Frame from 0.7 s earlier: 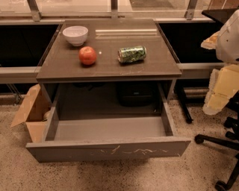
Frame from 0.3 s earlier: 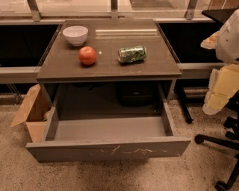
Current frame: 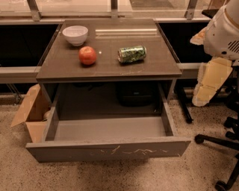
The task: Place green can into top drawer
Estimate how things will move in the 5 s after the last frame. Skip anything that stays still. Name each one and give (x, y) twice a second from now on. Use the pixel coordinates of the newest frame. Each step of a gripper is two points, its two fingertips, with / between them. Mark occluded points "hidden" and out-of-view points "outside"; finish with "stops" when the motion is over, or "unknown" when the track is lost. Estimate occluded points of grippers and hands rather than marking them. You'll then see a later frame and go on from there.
green can: (132, 54) (132, 54) (132, 54) (132, 54) (132, 54) (132, 54) (132, 54) (132, 54) (132, 55) (131, 56) (126, 53)
robot gripper with yellow fingers: (198, 104)/(191, 41) (181, 96)/(179, 38) (171, 90)/(169, 35) (164, 83)/(158, 30) (154, 74)/(145, 26) (145, 69)/(137, 27) (138, 68)/(133, 33) (131, 66)/(128, 40) (127, 65)/(125, 45) (125, 63)/(124, 48) (119, 61)/(118, 44)

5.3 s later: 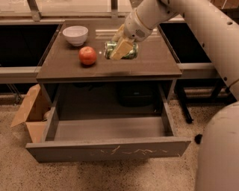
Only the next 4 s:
green can: (121, 50) (116, 59) (111, 67) (104, 81) (96, 101) (100, 110) (105, 118) (108, 117) (111, 115)
robot gripper with yellow fingers: (114, 59)/(112, 40) (109, 67)/(107, 49) (103, 76)/(102, 58) (95, 91)/(95, 73) (88, 110)/(88, 92) (92, 118)/(92, 101) (97, 126)/(98, 110) (100, 124)/(101, 109) (103, 121)/(105, 107)

